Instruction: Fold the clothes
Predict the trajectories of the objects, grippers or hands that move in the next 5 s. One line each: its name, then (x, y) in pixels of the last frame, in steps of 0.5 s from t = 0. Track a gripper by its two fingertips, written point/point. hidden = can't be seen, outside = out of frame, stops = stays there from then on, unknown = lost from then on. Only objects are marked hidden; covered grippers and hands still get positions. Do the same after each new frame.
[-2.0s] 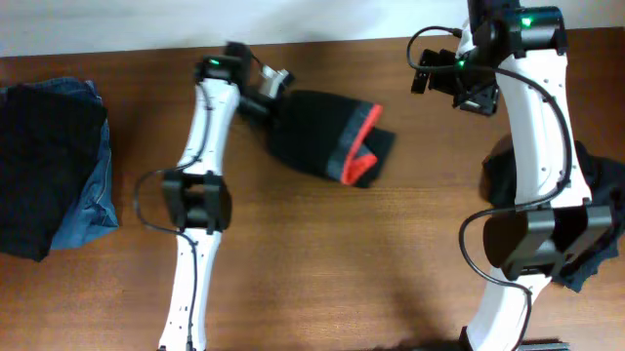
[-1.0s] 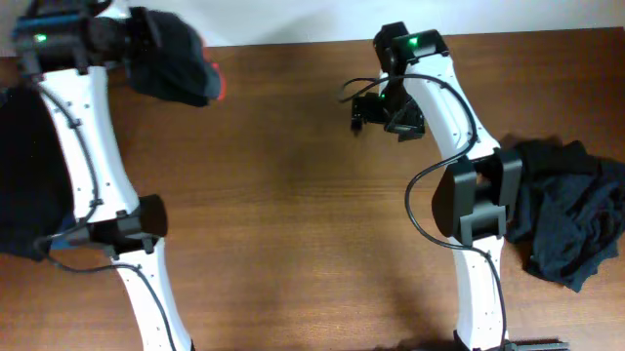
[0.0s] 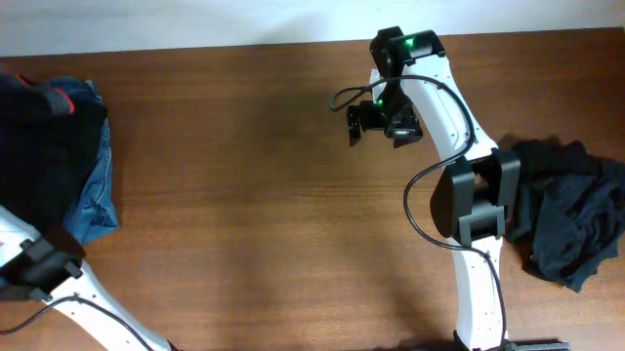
black shorts with red and grey waistband: (19, 109) (21, 140) (22, 167) (23, 181) stops
robot's left gripper: outside outside outside outside/(26, 199) outside outside outside (21, 214)/(21, 214) (18, 164)/(18, 164) (171, 27)/(172, 27) outside
robot's right gripper: (351, 145)/(393, 146) (350, 145)/(392, 147) (350, 145)/(392, 147) (350, 145)/(392, 147) (349, 143)/(391, 145) (349, 143)/(391, 145) (350, 143)/(392, 145) (358, 139)/(399, 143) (366, 124)/(409, 125) (434, 31)/(489, 34) (456, 19)/(519, 22)

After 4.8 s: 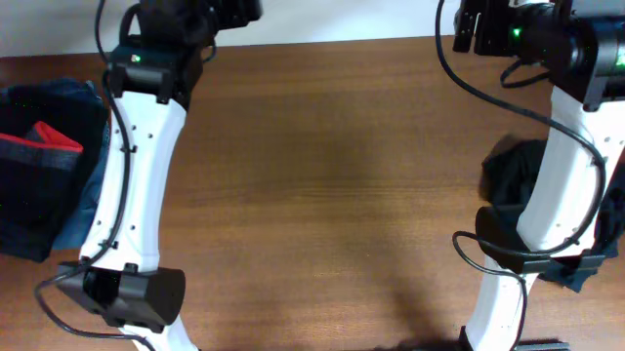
robot's left gripper: outside outside (213, 36)/(266, 25) (212, 39)/(265, 28) (212, 40)/(265, 28) (212, 40)/(265, 28) (212, 40)/(265, 28) (212, 40)/(265, 28) (187, 51)/(245, 60) (146, 105)/(205, 111) (157, 203)/(213, 207)
robot's right gripper: (456, 18)/(519, 21) (456, 19)/(519, 22) (462, 16)/(532, 17) (462, 23)/(540, 12) (461, 160)/(523, 151) (437, 209)/(490, 200) (432, 215)/(483, 206) stops

